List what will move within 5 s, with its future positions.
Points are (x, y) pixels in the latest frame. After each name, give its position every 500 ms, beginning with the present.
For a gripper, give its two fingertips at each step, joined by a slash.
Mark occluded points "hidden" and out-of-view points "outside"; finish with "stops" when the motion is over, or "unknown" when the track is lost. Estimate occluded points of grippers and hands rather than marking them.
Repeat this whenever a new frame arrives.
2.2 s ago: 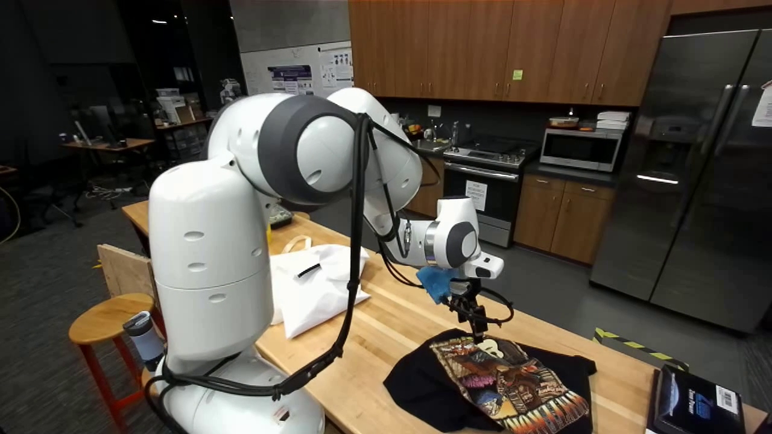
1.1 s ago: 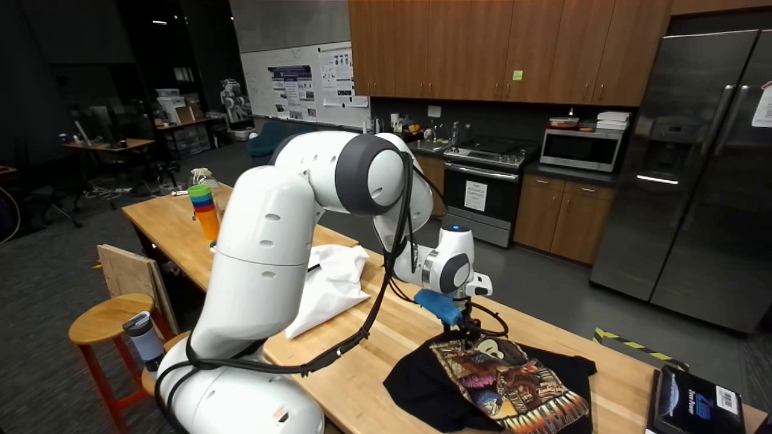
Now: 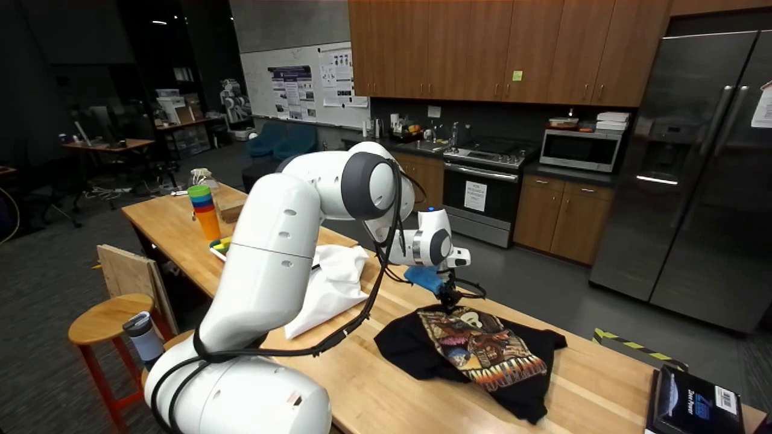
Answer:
black graphic T-shirt: (473, 356) (435, 303) (408, 263) (399, 240) (381, 228) (371, 226) (370, 228) (360, 239) (350, 250) (344, 253) (338, 255)
white tote bag: (314, 286) (314, 286) (314, 286) (314, 286) (314, 286) (314, 286) (314, 286) (311, 288) (308, 290) (305, 293) (301, 295)
gripper: (450, 312)/(448, 312) (415, 258)/(414, 257) (397, 219)/(396, 219) (397, 189)/(397, 189) (378, 165)/(377, 165) (364, 167)/(364, 167) (364, 170)/(363, 169) (345, 199)/(344, 198) (312, 213)/(311, 213) (287, 224)/(286, 223) (286, 231)/(281, 228)

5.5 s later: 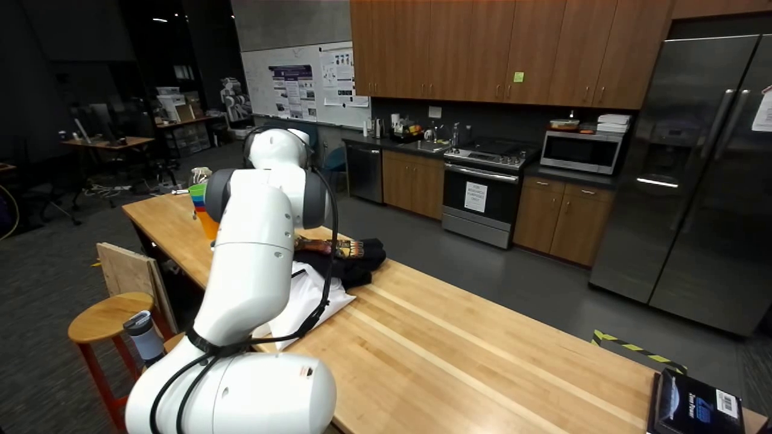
gripper: (284, 236)/(271, 231) (287, 236)/(262, 229) (282, 241)/(256, 234) stops

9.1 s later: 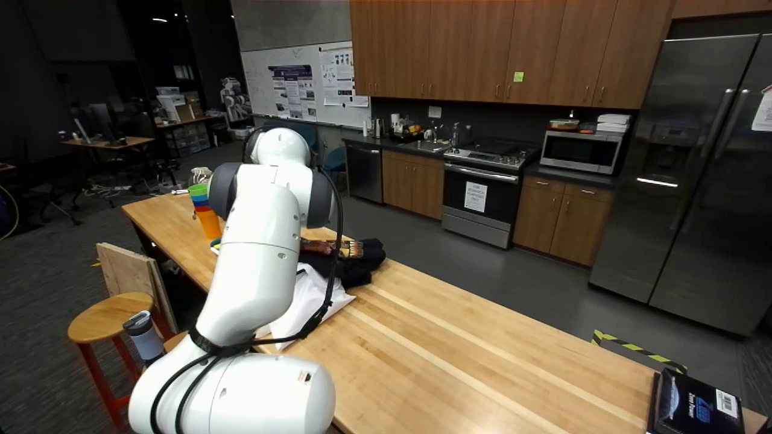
gripper: (279, 245)/(252, 238) (279, 245)/(252, 238) (279, 245)/(252, 238) (279, 245)/(252, 238) (279, 245)/(252, 238) (279, 245)/(252, 238) (279, 245)/(252, 238) (279, 245)/(252, 238) (279, 245)/(252, 238) (279, 245)/(252, 238) (295, 251)/(268, 250)

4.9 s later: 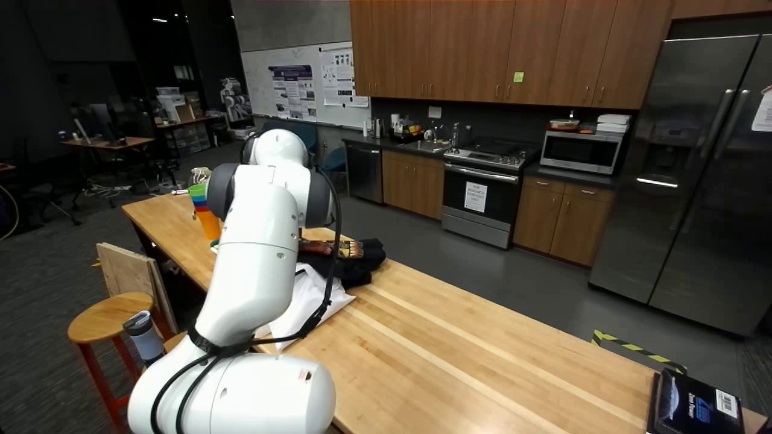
black graphic T-shirt: (332, 257) (332, 257) (332, 258) (332, 258) (332, 258) (332, 258) (327, 256) (316, 248) (310, 238) (314, 232) (317, 227)
gripper: (288, 250)/(261, 247) (294, 236)/(267, 238) (294, 228)/(268, 232) (303, 241)/(280, 244) (292, 252)/(280, 252) (287, 243)/(285, 243) (289, 229)/(286, 230) (276, 185)/(274, 185) (274, 170)/(272, 170) (279, 170)/(277, 171) (301, 136)/(299, 136)

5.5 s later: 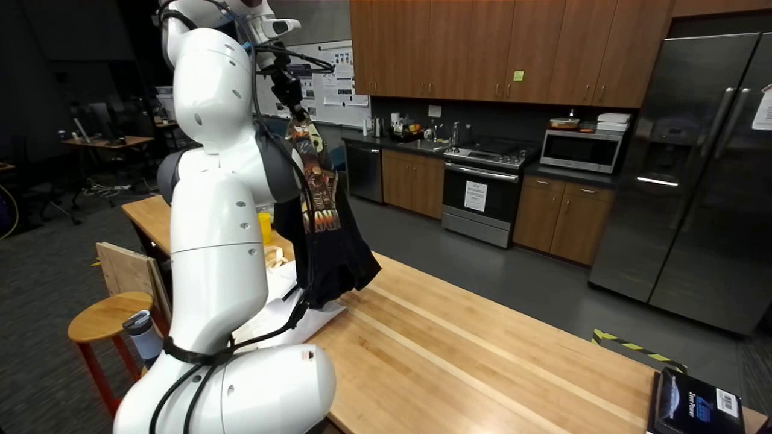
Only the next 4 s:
black graphic T-shirt: (322, 224) (319, 219) (348, 198) (368, 205) (375, 200) (456, 229) (466, 247) (460, 262) (454, 277)
gripper: (302, 121)/(301, 121) (310, 122)/(309, 123) (337, 96)/(337, 96) (349, 76)/(350, 76) (372, 79)/(373, 79) (447, 77)/(449, 77) (476, 108)/(478, 109) (511, 143)/(513, 144) (457, 157)/(457, 158)

